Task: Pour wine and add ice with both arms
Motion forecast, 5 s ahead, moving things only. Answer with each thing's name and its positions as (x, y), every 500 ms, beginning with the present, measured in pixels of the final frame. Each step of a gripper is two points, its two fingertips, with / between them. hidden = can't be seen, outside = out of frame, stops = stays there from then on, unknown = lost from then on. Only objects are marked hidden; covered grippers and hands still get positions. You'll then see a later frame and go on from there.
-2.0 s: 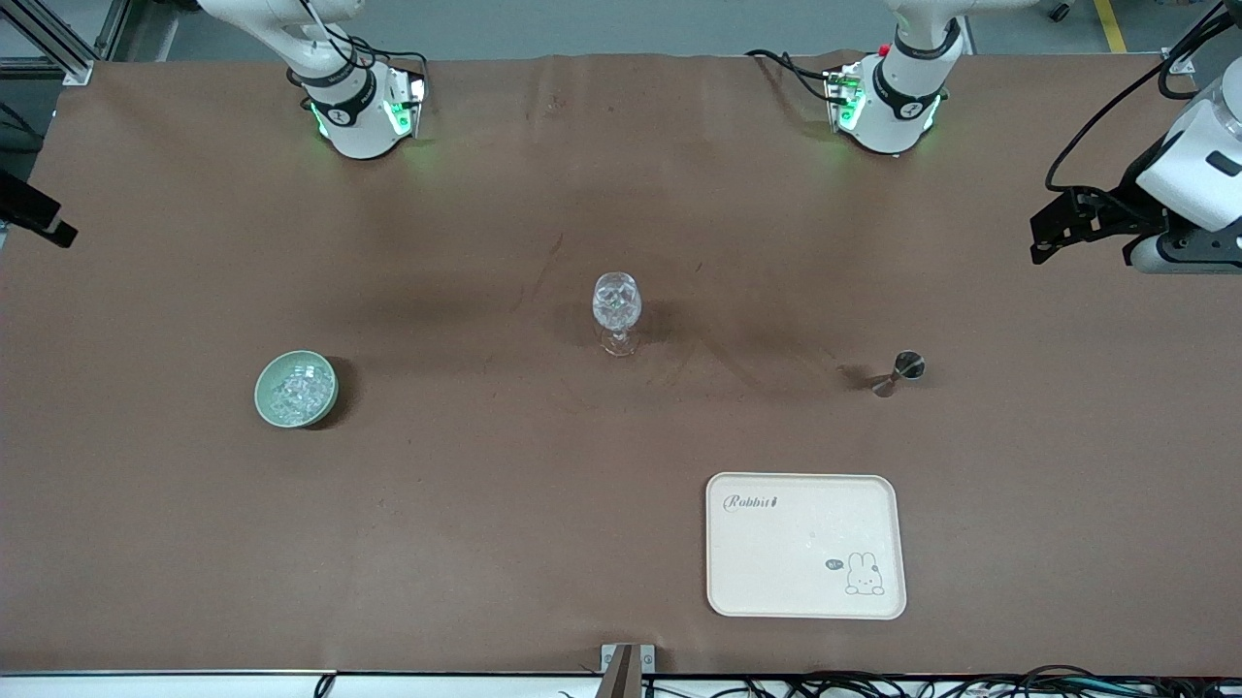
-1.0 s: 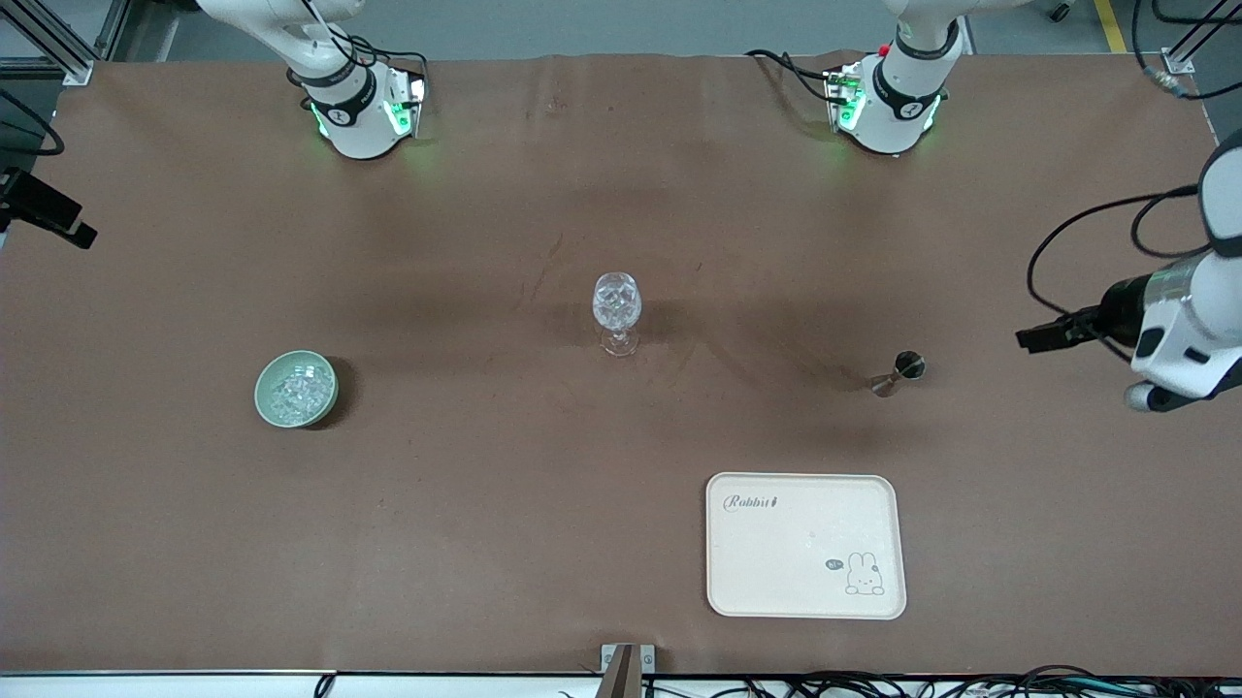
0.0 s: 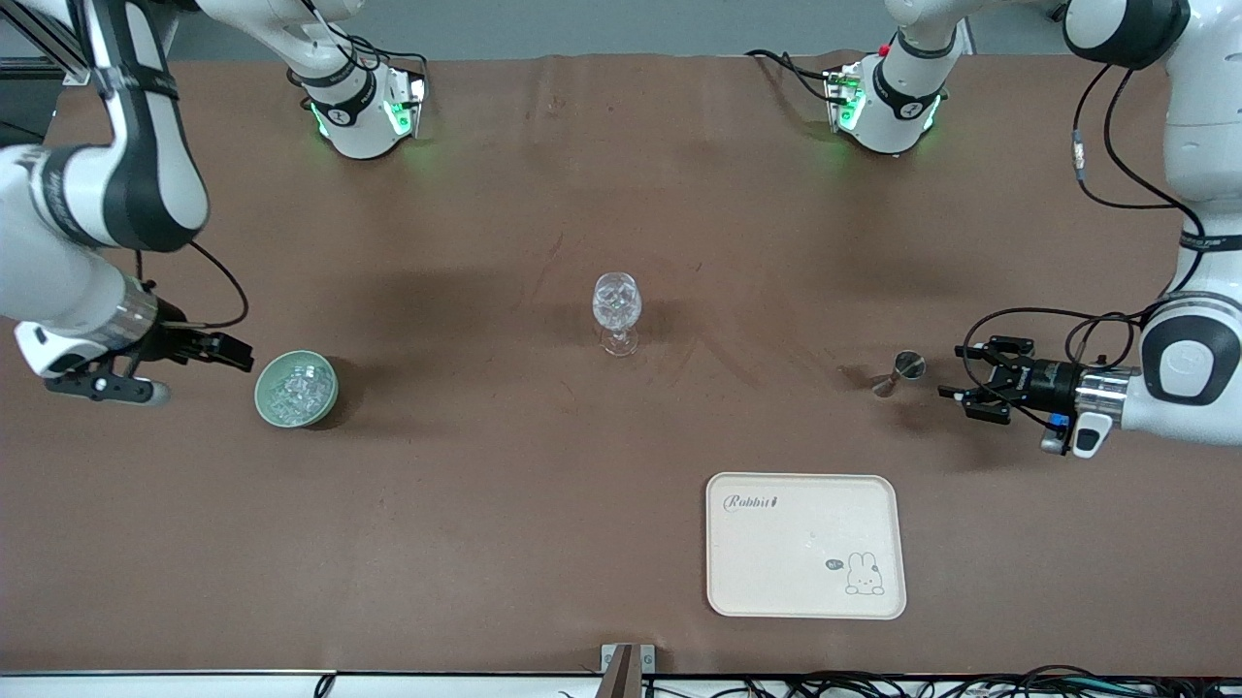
metal jigger: (898, 374) (898, 374) (898, 374) (898, 374) (898, 374) (891, 375) (875, 377) (846, 373) (787, 348) (728, 313) (679, 290)
robot's left gripper: (939, 389)/(954, 352) (912, 399)/(920, 363) (902, 398)/(909, 367) (894, 393)/(899, 367) (886, 392)/(892, 367) (885, 388)/(889, 370) (883, 384)/(886, 374) (833, 381)/(836, 370) (779, 358)/(785, 347) (725, 328)/(730, 316) (681, 307)/(686, 295)
robot's right gripper: (186, 360)/(245, 367) (234, 386)/(287, 390) (259, 387)/(302, 390) (274, 386)/(300, 388) (283, 385)/(308, 388) (284, 386)/(307, 388) (285, 386)/(307, 388) (290, 387)/(304, 388) (278, 382)/(293, 384) (174, 361)/(191, 364) (35, 263)/(58, 268)

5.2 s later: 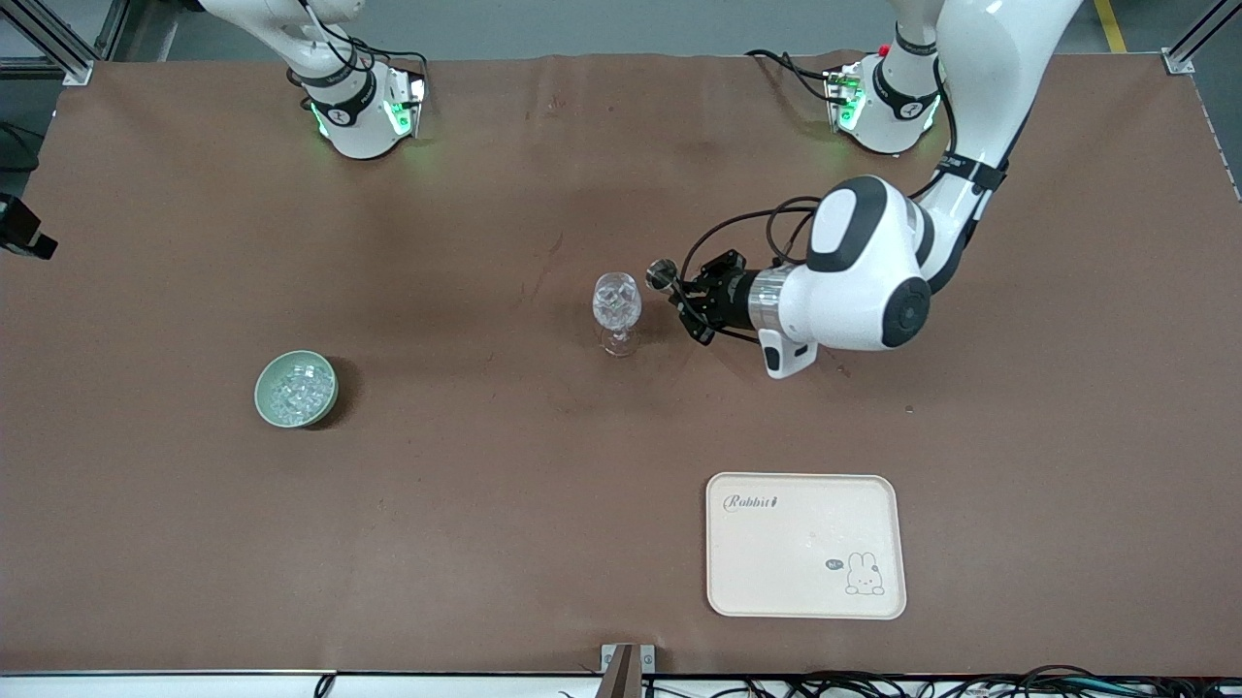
metal jigger: (664, 283) (652, 279) (642, 280) (635, 281) (632, 280) (628, 278) (649, 299) (733, 388) (825, 488) (855, 520) (852, 520)
robot's left gripper: (673, 300)/(678, 288) (668, 300)/(672, 287) (657, 297)/(661, 284) (659, 298)/(662, 285) (658, 296)/(660, 284) (658, 296)/(661, 284) (658, 308)/(662, 295) (742, 409)/(742, 394) (822, 502)/(819, 488) (851, 536)/(845, 523) (843, 535)/(837, 522)
robot's right gripper: (26, 249)/(49, 253) (33, 254)/(56, 258) (35, 253)/(58, 257) (34, 252)/(57, 256) (34, 252)/(57, 256) (35, 252)/(58, 256) (50, 249)/(73, 252) (191, 232)/(213, 235) (381, 216)/(402, 220) (525, 258)/(543, 263) (594, 279)/(610, 285)

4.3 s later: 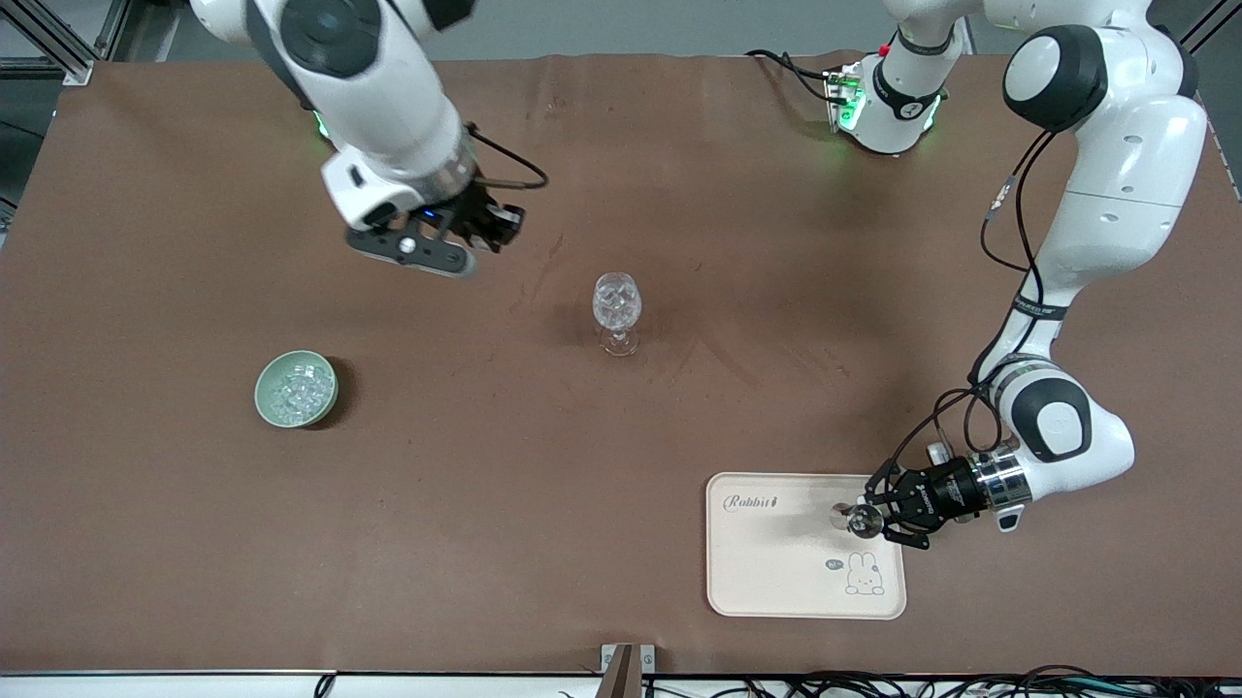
robot's left gripper: (848, 529)/(843, 516) (845, 534)/(839, 522) (847, 540)/(836, 516) (889, 550)/(867, 494) (914, 493)/(920, 441) (943, 456)/(981, 421) (992, 393)/(1058, 378) (1025, 324)/(1112, 323) (1014, 250)/(1099, 247) (1017, 228)/(1101, 225) (1024, 233)/(1108, 231)
robot's right gripper: (476, 240)/(496, 245) (579, 272)/(596, 277) (595, 281)/(611, 287) (602, 281)/(617, 286) (601, 282)/(617, 288) (601, 283)/(618, 289) (592, 278)/(629, 292) (570, 272)/(628, 295) (359, 265)/(420, 305) (104, 274)/(178, 311) outside/(43, 269)

